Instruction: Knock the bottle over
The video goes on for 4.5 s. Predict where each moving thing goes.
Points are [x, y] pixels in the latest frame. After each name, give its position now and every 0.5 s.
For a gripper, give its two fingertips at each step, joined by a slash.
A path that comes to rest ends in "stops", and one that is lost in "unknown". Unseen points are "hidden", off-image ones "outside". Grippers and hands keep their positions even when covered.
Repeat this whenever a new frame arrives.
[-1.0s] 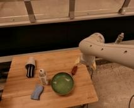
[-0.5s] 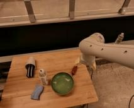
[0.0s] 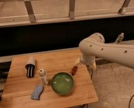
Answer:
small white plastic bottle: [43, 77] [43, 77] [43, 77] [43, 77] [43, 77] [43, 77] [43, 77] [43, 77] [43, 77] [40, 77]
robot's right gripper: [77, 65]/[94, 68] [77, 65]/[94, 68] [78, 66]/[93, 68] [82, 67]/[88, 67] [73, 69]/[74, 69] [68, 69]/[69, 69] [64, 71]/[65, 71] [53, 79]/[54, 79] [49, 81]/[50, 81] [39, 78]/[40, 77]

